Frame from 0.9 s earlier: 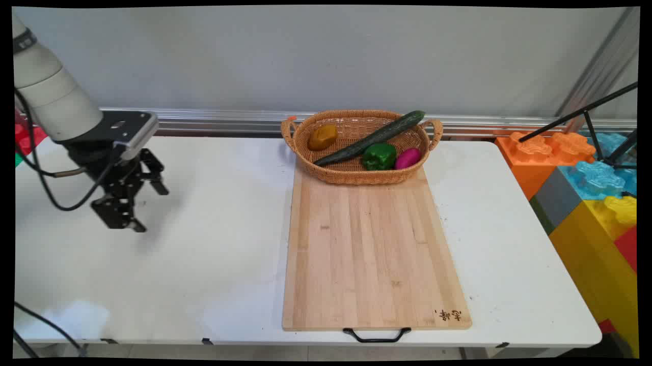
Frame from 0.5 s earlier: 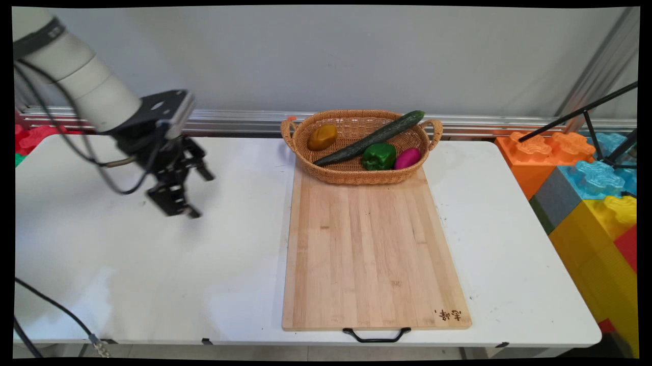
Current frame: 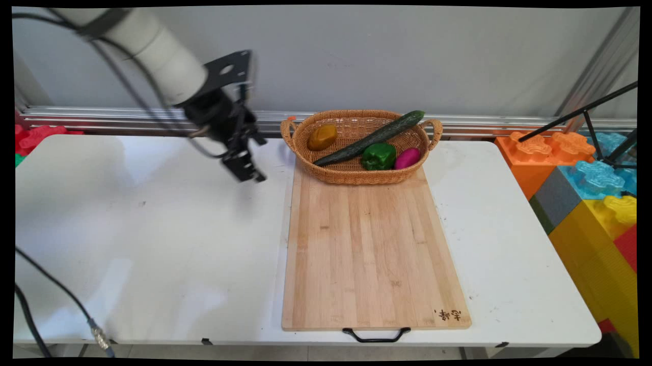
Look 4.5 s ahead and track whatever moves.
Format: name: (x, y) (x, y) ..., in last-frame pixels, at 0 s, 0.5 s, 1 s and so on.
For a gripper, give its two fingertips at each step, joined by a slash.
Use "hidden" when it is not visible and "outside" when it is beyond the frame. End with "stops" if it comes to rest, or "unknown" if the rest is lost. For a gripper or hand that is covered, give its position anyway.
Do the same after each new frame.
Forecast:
yellow-brown potato: (322, 137) (322, 137) (322, 137) (322, 137) (322, 138) (323, 138) (327, 133) (344, 120) (371, 138) (387, 162)
black robot gripper: (262, 180)/(264, 142) (299, 157)/(294, 124) (324, 150)/(313, 120) (335, 149)/(321, 122) (337, 148)/(323, 126) (337, 146)/(325, 129) (341, 140)/(329, 126) (356, 129)/(345, 114) (383, 150)/(372, 131) (398, 174)/(388, 154)

